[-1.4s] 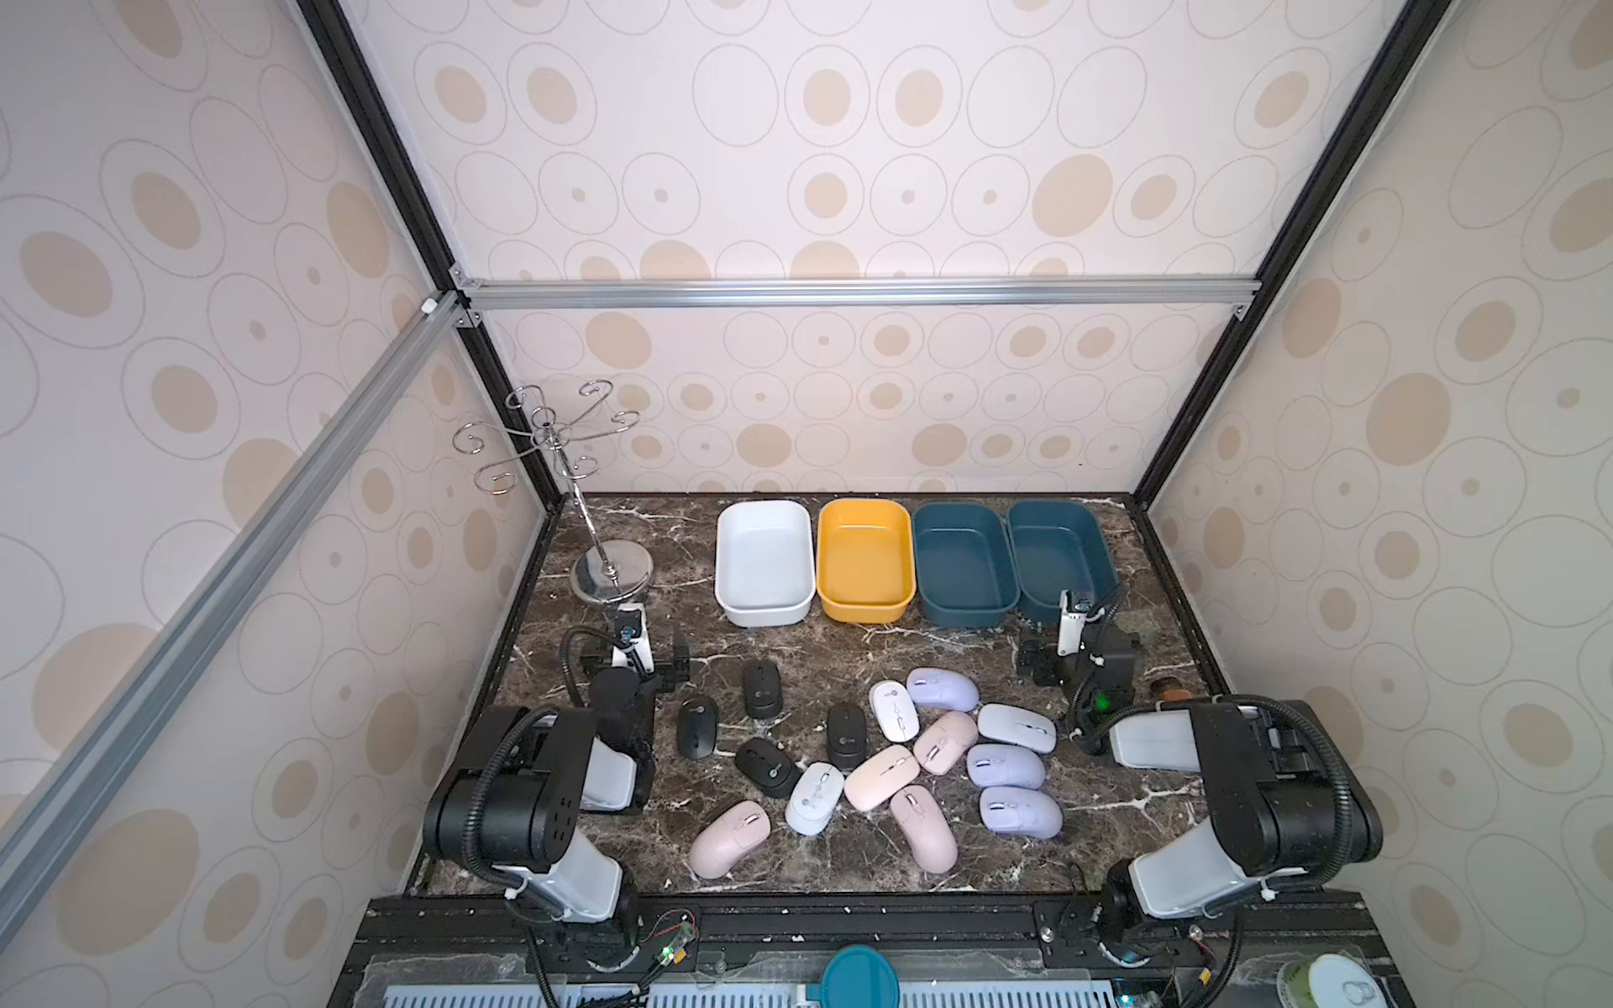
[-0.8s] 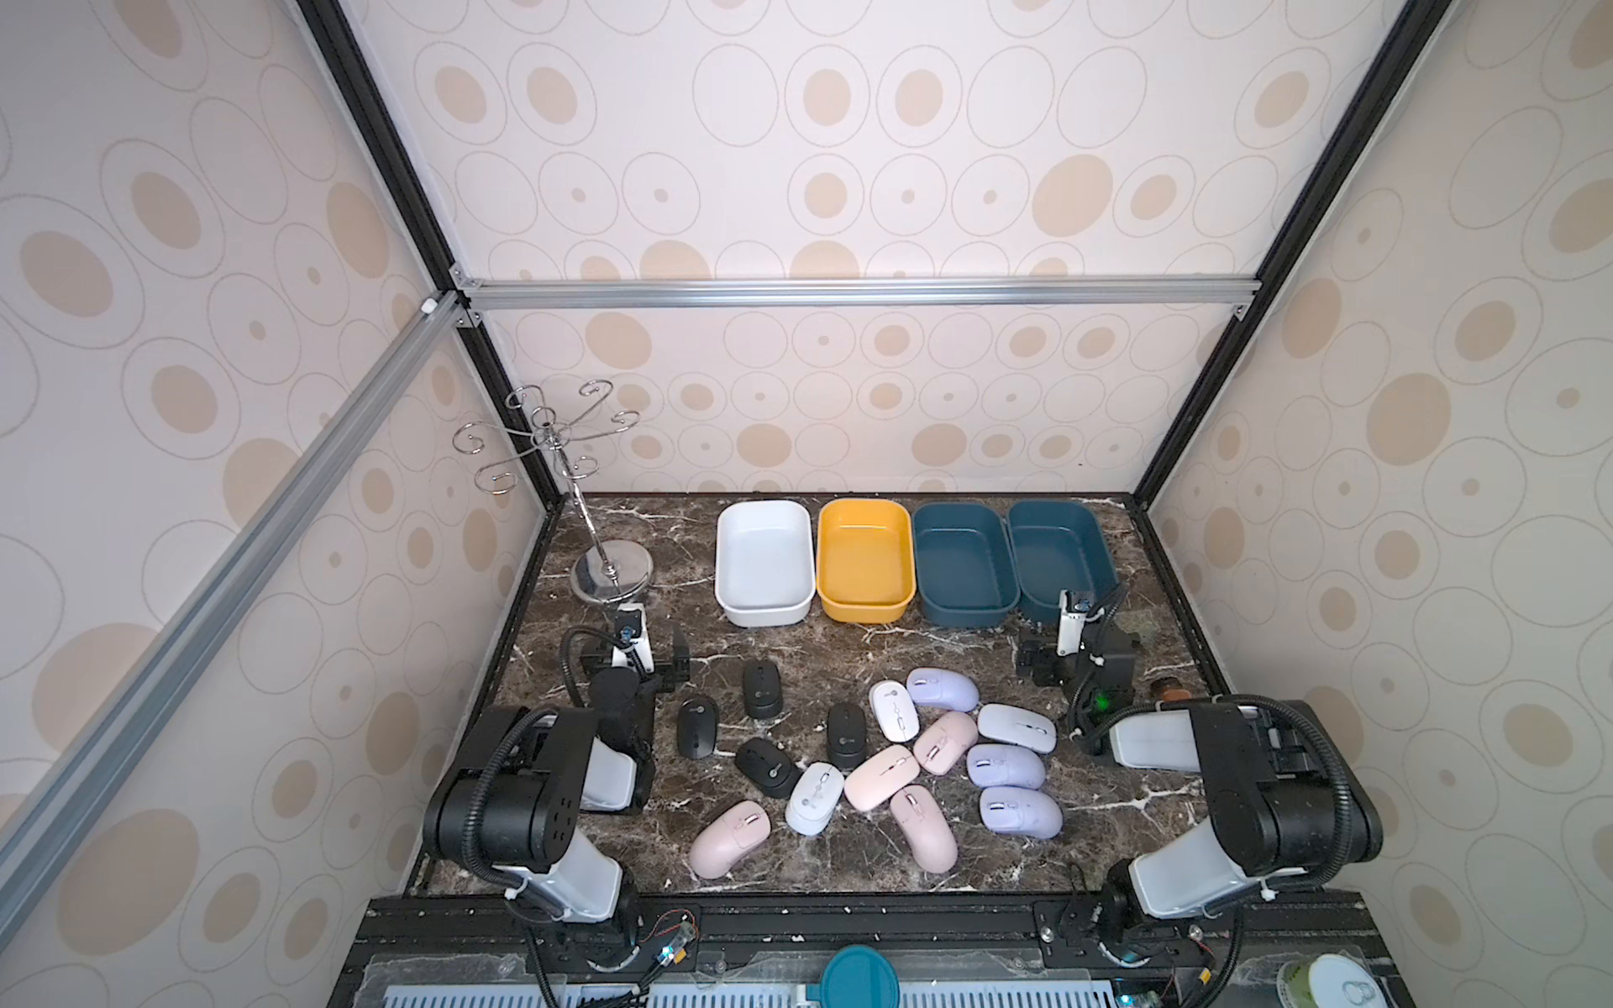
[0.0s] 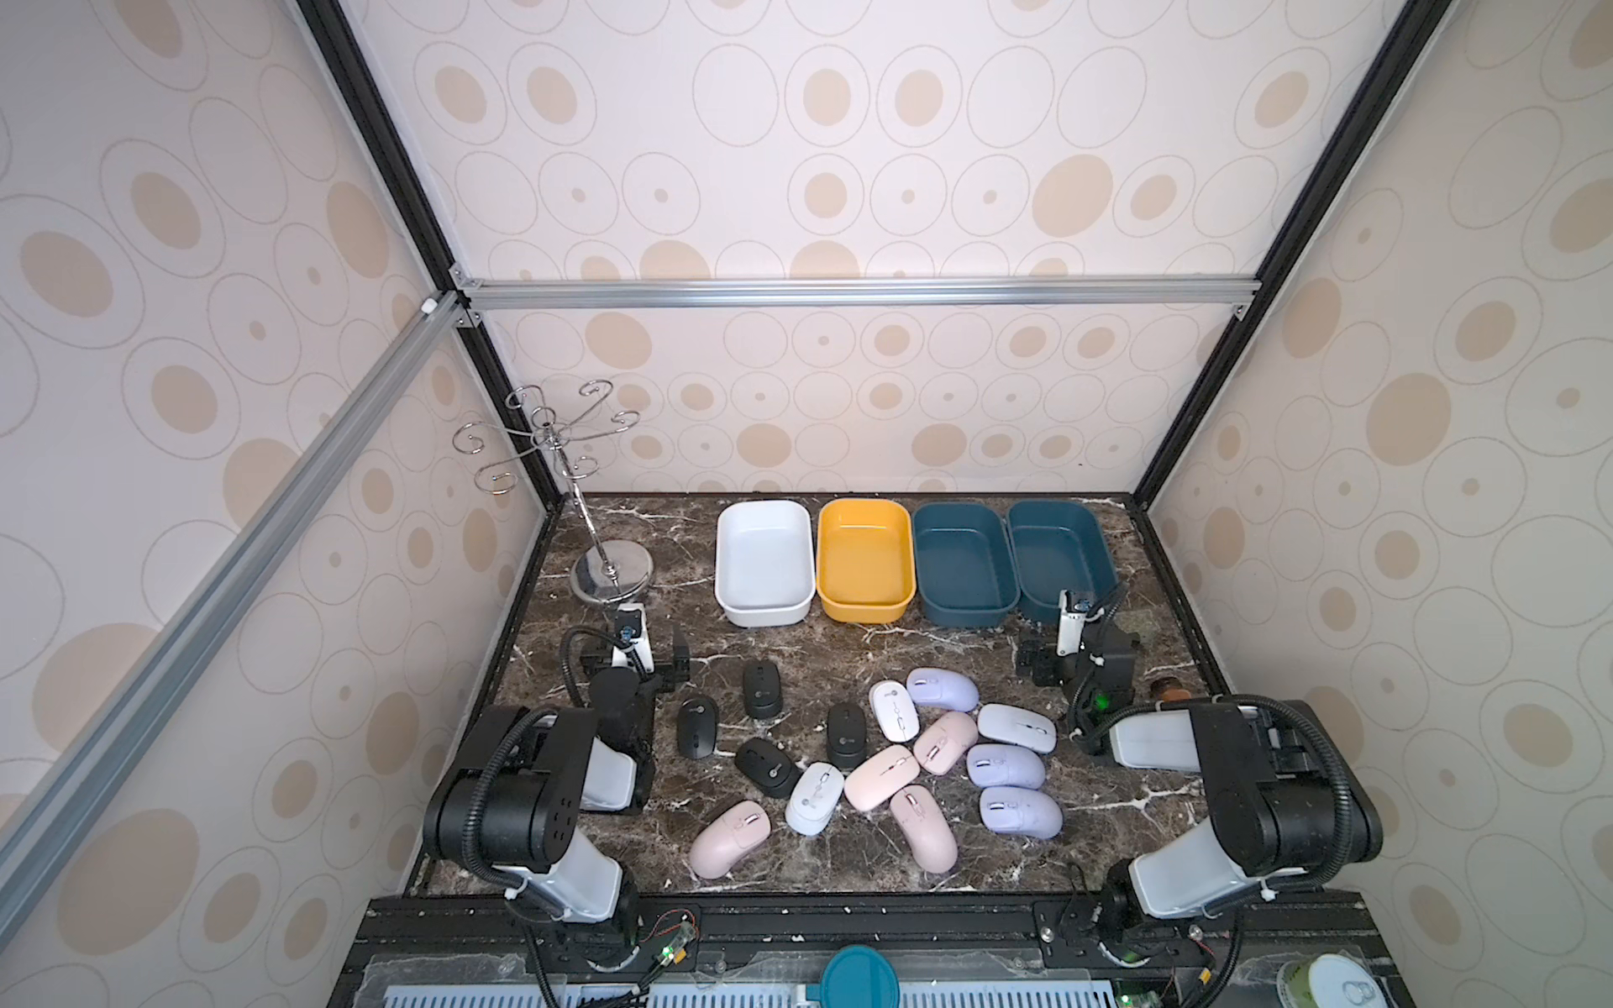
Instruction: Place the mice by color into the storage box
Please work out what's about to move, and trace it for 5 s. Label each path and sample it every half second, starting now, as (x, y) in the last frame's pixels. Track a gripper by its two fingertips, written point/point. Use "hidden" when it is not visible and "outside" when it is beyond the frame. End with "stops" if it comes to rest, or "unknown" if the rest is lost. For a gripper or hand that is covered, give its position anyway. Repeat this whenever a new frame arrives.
white storage box: (764, 559) (764, 559) (764, 559) (764, 559) (764, 559) (764, 559) (764, 559) (746, 557) (721, 557) stops
yellow storage box: (864, 559) (864, 559) (864, 559) (864, 559) (864, 559) (864, 559) (864, 559) (844, 557) (814, 557) stops
teal storage box: (963, 564) (963, 564) (963, 564) (963, 564) (963, 564) (963, 564) (961, 564) (940, 564) (910, 567) stops
teal storage box: (1061, 559) (1061, 559) (1061, 559) (1061, 559) (1061, 559) (1061, 559) (1059, 561) (1038, 567) (1008, 570) stops
robot's left gripper: (607, 627)/(674, 624) (587, 614)/(660, 607) (560, 500)/(629, 478) (652, 497)/(706, 489) (672, 507)/(723, 502) (702, 518)/(748, 515) (706, 519)/(751, 517) (703, 517)/(750, 517) (700, 513)/(748, 514) (694, 515)/(748, 514) (714, 534)/(759, 524)
robot's right gripper: (1020, 634)/(1077, 636) (1025, 615)/(1084, 616) (1057, 476)/(1085, 482) (1028, 551)/(1067, 555) (1011, 572)/(1053, 576) (993, 573)/(1030, 576) (995, 576)/(1016, 577) (981, 581)/(992, 581) (953, 587)/(963, 586) (948, 582)/(980, 579) (901, 683)/(934, 672)

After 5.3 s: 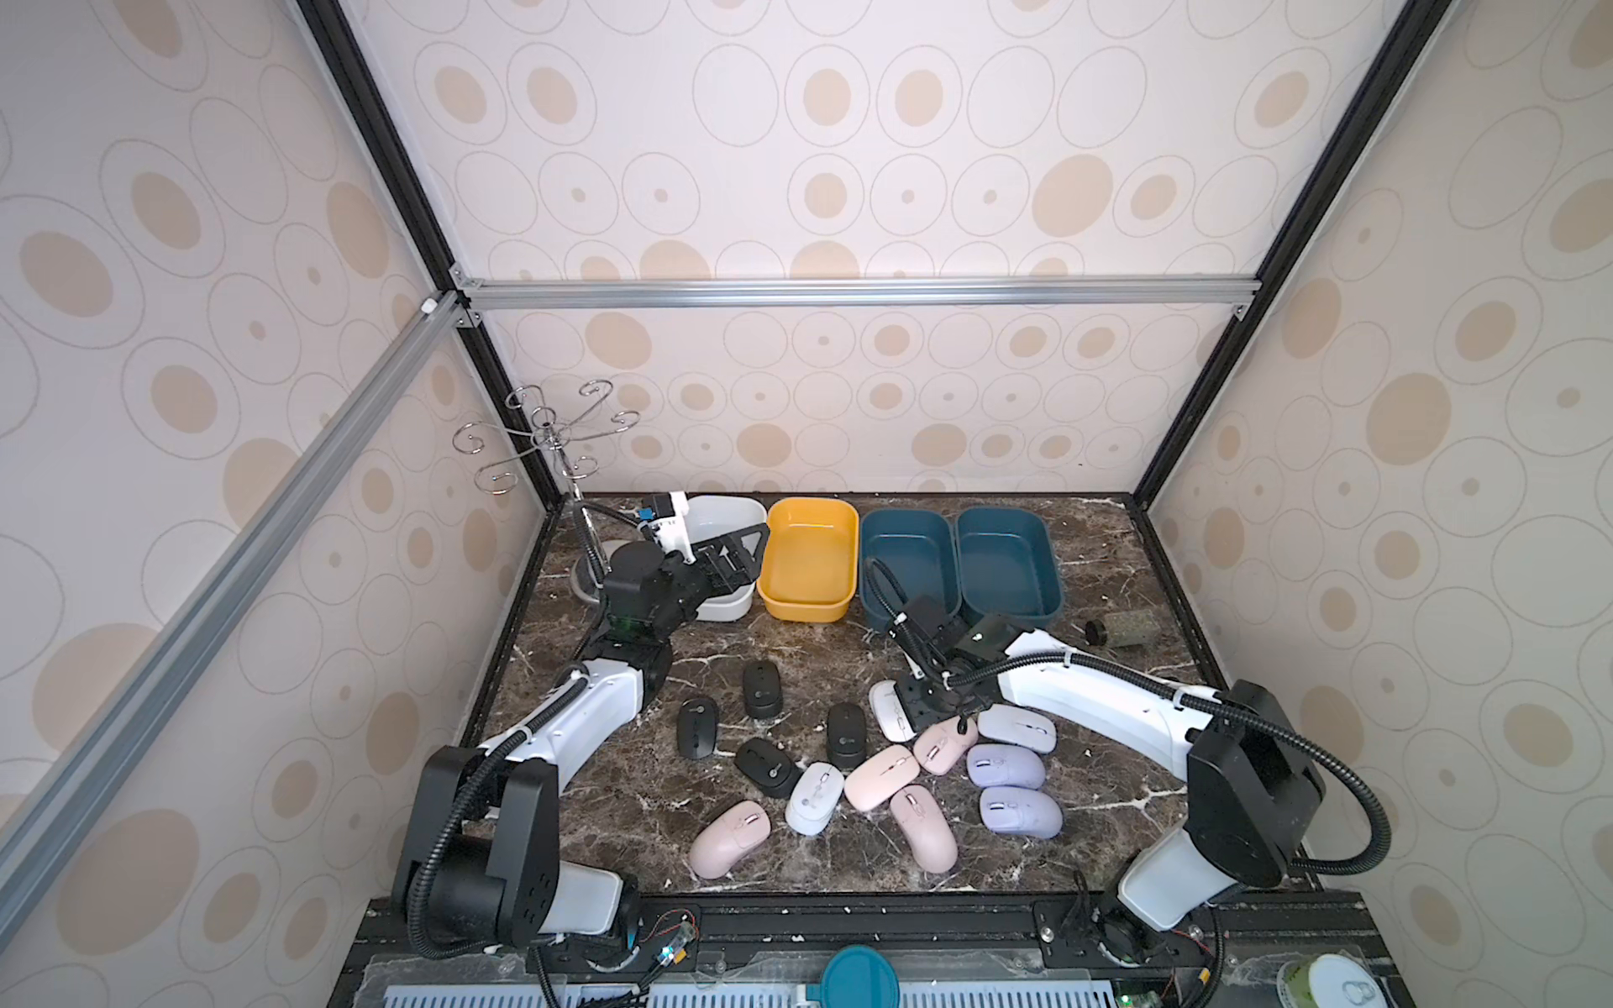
black mouse: (844, 733) (844, 733) (844, 733) (844, 733) (844, 731) (889, 632) (943, 581) (984, 548) stops
robot's left gripper: (725, 541)/(768, 529) (688, 553)/(738, 531) (687, 554)/(736, 531) (689, 554)/(738, 531) (689, 554)/(738, 531) (689, 554)/(738, 531) (691, 549)/(739, 528) stops
robot's right gripper: (909, 714)/(940, 703) (843, 745)/(885, 737) (827, 744)/(868, 739) (825, 742)/(863, 737) (833, 735)/(868, 727) (873, 622)/(908, 616) (966, 549)/(1000, 551) (972, 550)/(1002, 552) (959, 544)/(988, 546) (957, 548)/(993, 552) (964, 550)/(1001, 554)

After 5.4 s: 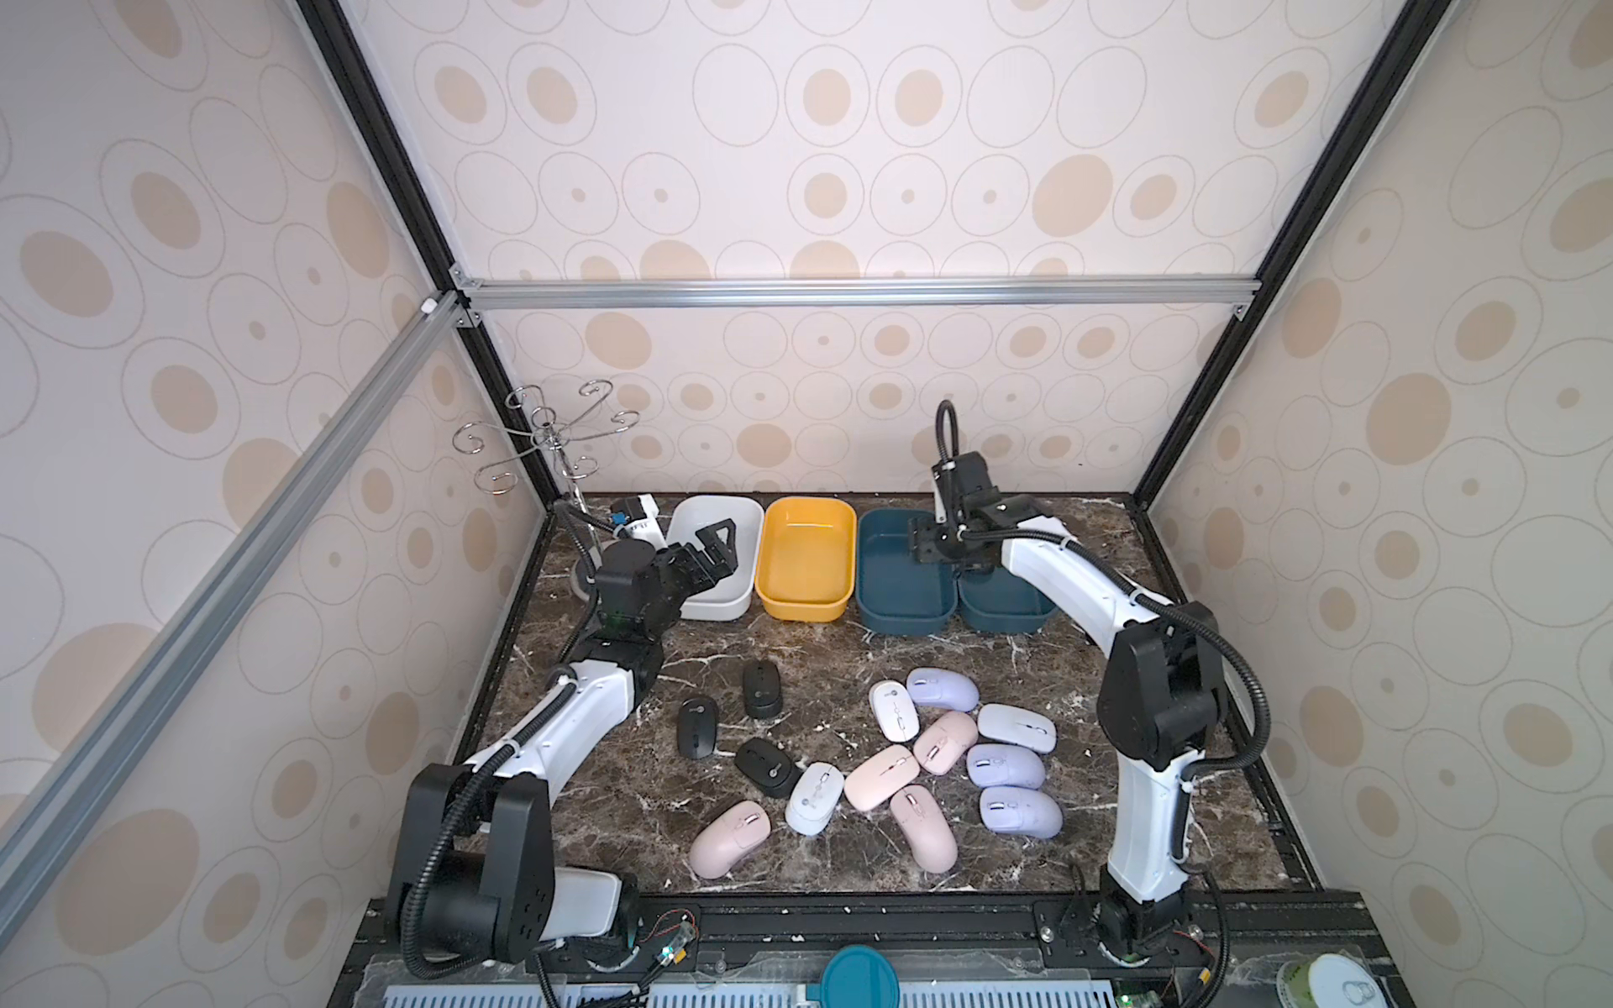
black mouse: (761, 688) (761, 688) (761, 688) (761, 688) (763, 690) (784, 666) (842, 608) (928, 560) (1005, 550) stops
robot's left gripper: (679, 545)/(729, 523) (606, 553)/(656, 516) (610, 559)/(657, 521) (626, 560)/(671, 525) (629, 557)/(674, 524) (636, 553)/(680, 522) (652, 551)/(693, 522) (712, 557)/(747, 534) (749, 564)/(783, 546) stops
robot's right gripper: (911, 548)/(951, 549) (789, 676)/(834, 662) (741, 707)/(790, 693) (746, 702)/(782, 690) (755, 699)/(787, 687) (766, 668)/(799, 655) (828, 606)/(862, 598) (920, 557)/(953, 556) (991, 539)/(1023, 543) (994, 548)/(1025, 550) (995, 556)/(1025, 558)

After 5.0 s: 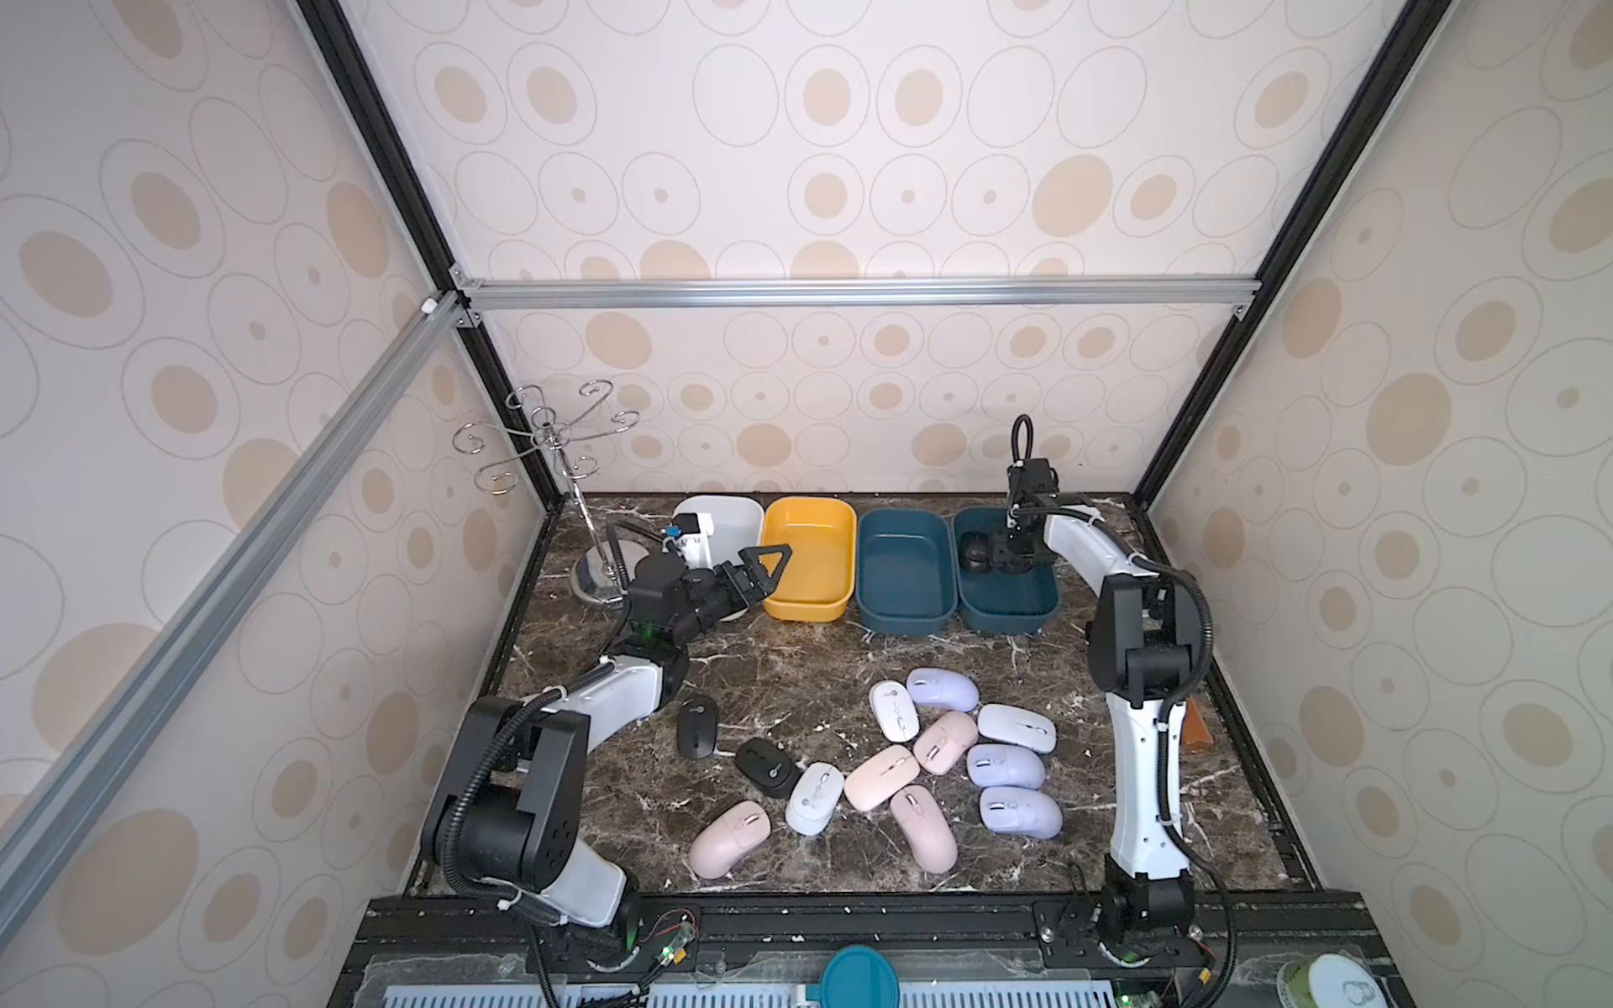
black mouse: (766, 766) (766, 766) (766, 766) (766, 766) (766, 766) (766, 766) (766, 766) (766, 766) (768, 756) (811, 690) (931, 584)
robot's left gripper: (756, 567)/(789, 550) (757, 566)/(789, 549) (757, 566)/(790, 549) (757, 566)/(790, 549) (757, 565)/(790, 548) (716, 548)/(758, 529) (621, 553)/(666, 518) (626, 556)/(667, 520) (636, 553)/(675, 519) (655, 553)/(691, 522) (777, 586)/(812, 567)
robot's right gripper: (995, 557)/(1025, 558) (991, 554)/(1026, 555) (1010, 568)/(1022, 570) (1011, 586)/(1019, 588) (1008, 575)/(1016, 576) (950, 566)/(980, 566) (786, 720)/(823, 690) (758, 801)/(794, 756) (767, 776)/(790, 749) (788, 692)/(817, 670) (942, 577)/(976, 576)

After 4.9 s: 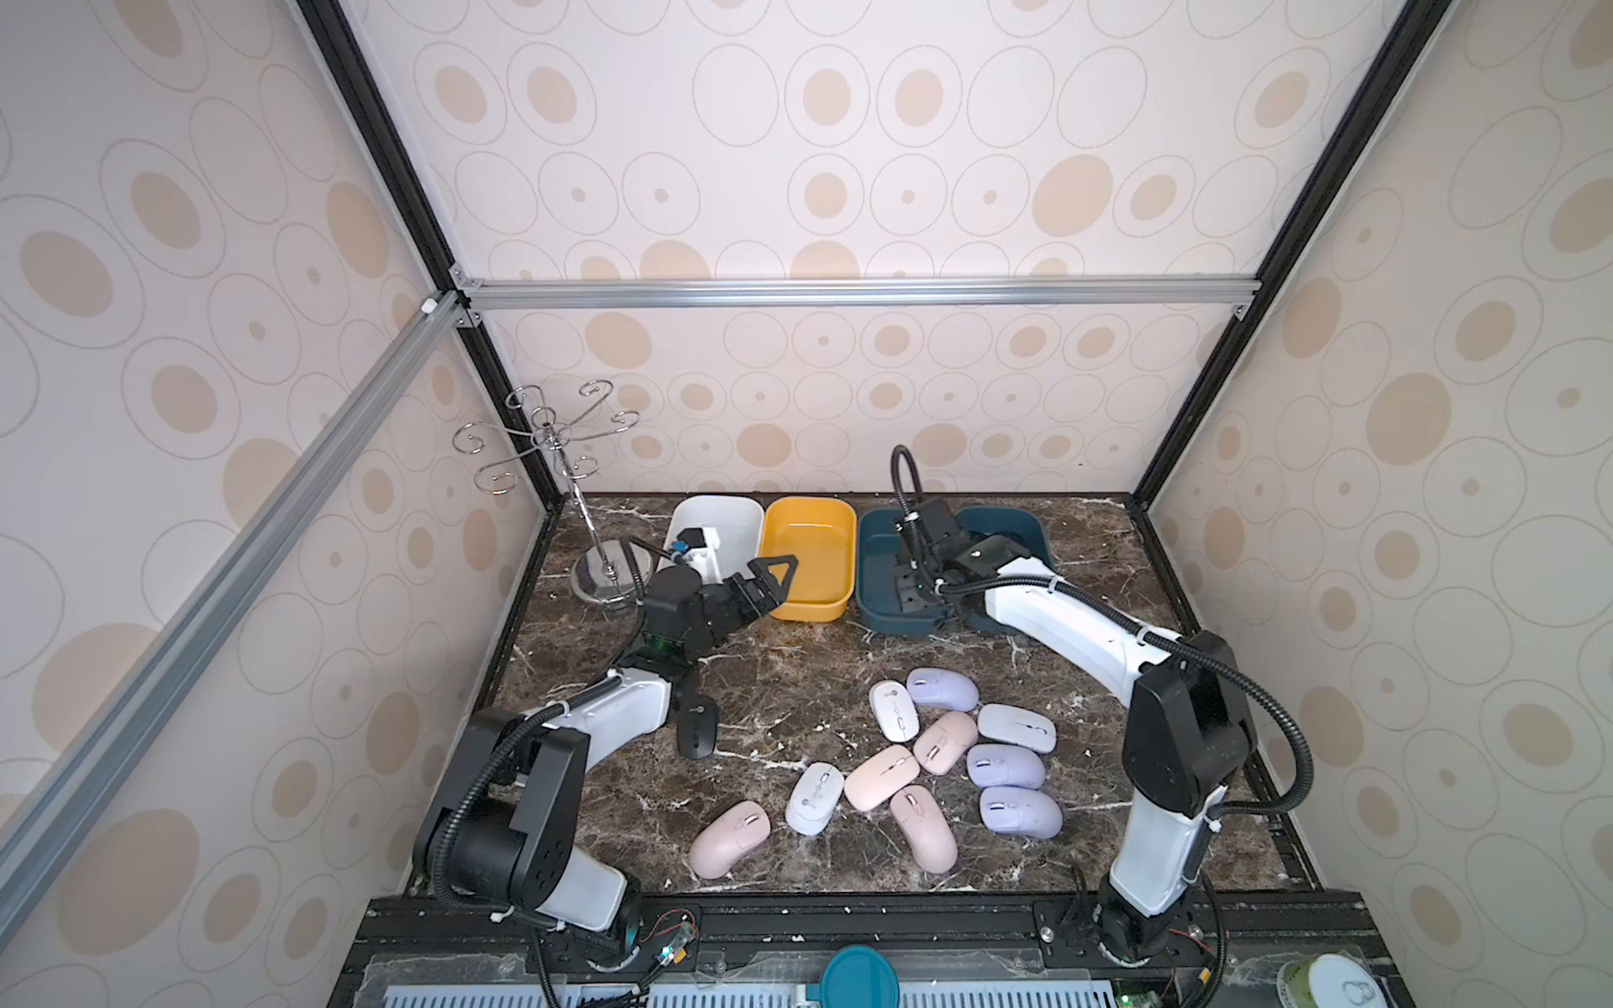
black mouse: (912, 585) (983, 582) stops
robot's left gripper: (758, 581)/(793, 560) (779, 584)/(814, 566) (782, 585)/(816, 567) (781, 585)/(815, 566) (781, 585)/(815, 566) (781, 585)/(815, 566) (781, 585)/(815, 566) (718, 550)/(758, 529) (598, 537)/(645, 500) (598, 544)/(644, 507) (612, 543)/(655, 508)
robot's right gripper: (904, 588)/(937, 583) (971, 594)/(1002, 597) (969, 599)/(999, 603) (961, 601)/(994, 606) (966, 590)/(997, 595) (1002, 593)/(1022, 596) (996, 598)/(1022, 600) (930, 564)/(967, 563) (746, 711)/(794, 688) (677, 744)/(730, 714) (692, 734)/(725, 714)

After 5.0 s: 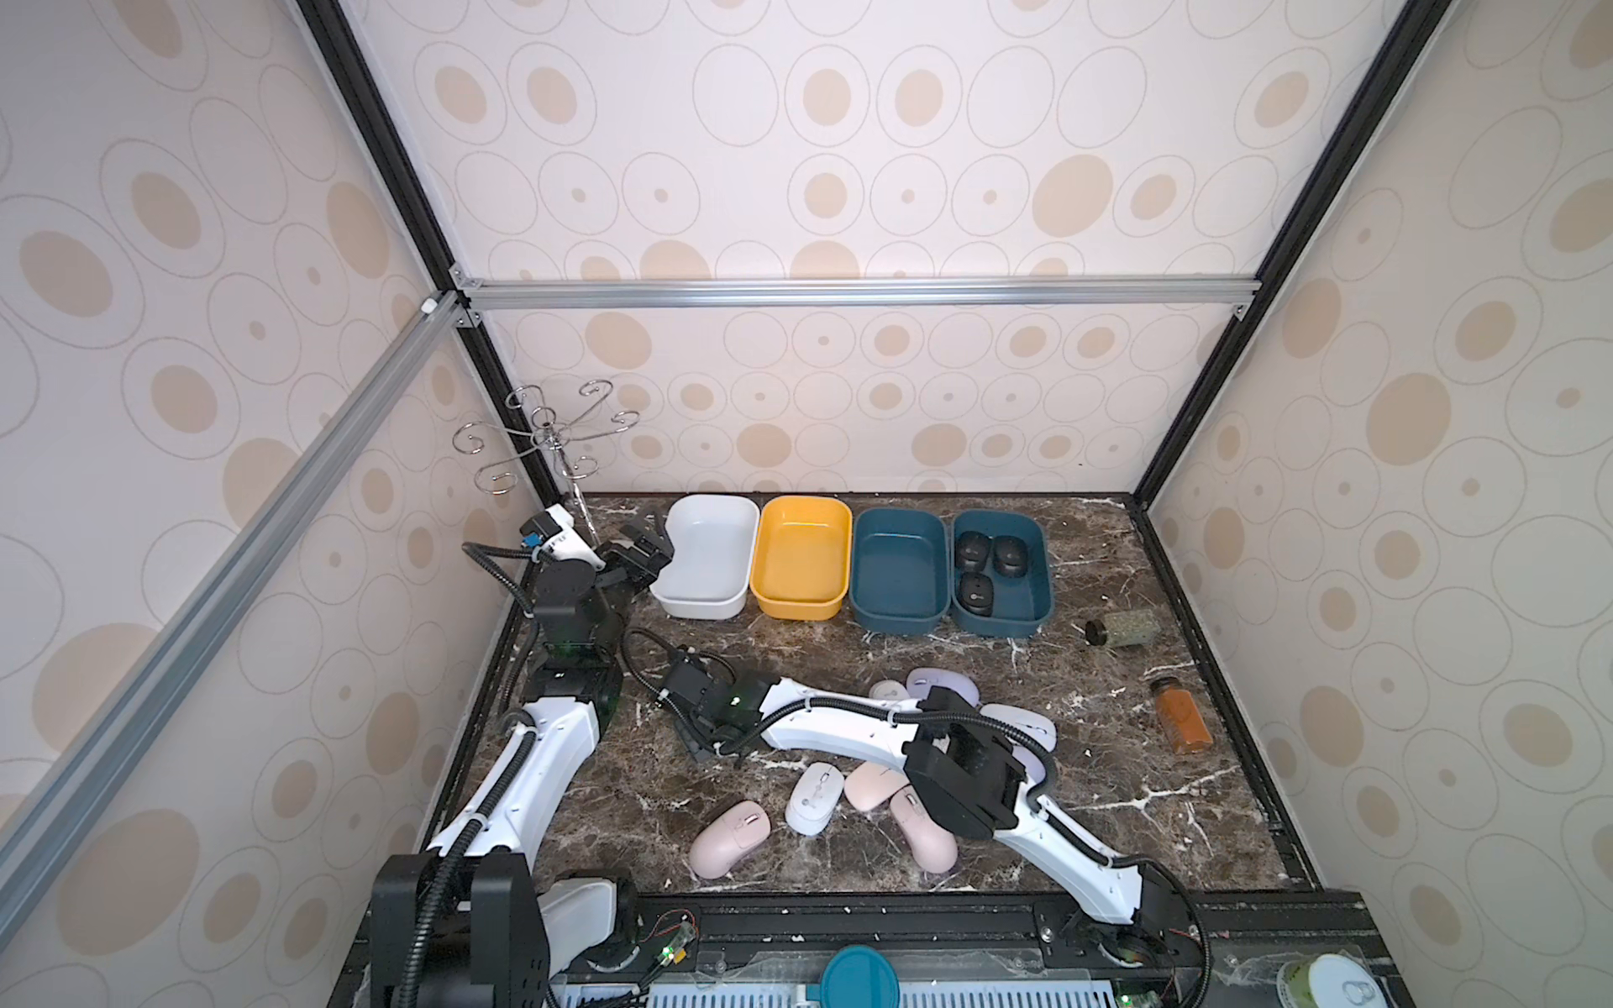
black mouse: (696, 728) (761, 738) (767, 730) (775, 720) (777, 707) (774, 693) (771, 690) (789, 690) (925, 596) (976, 584) (1004, 594)
robot's left gripper: (612, 543)/(655, 508) (621, 539)/(662, 506) (635, 540)/(674, 509) (638, 539)/(676, 508) (639, 537)/(676, 506) (640, 538)/(676, 507) (642, 536)/(678, 506) (645, 536)/(680, 507) (689, 545)/(722, 519) (740, 561)/(775, 541) (742, 563)/(777, 543)
robot's right gripper: (692, 734)/(725, 714) (754, 741)/(783, 721) (761, 746)/(789, 720) (777, 756)/(816, 720) (811, 691)/(850, 665) (772, 682)/(821, 662) (759, 694)/(804, 678) (781, 694)/(812, 681) (910, 579)/(943, 575) (1000, 583)/(1032, 583) (998, 595)/(1029, 593)

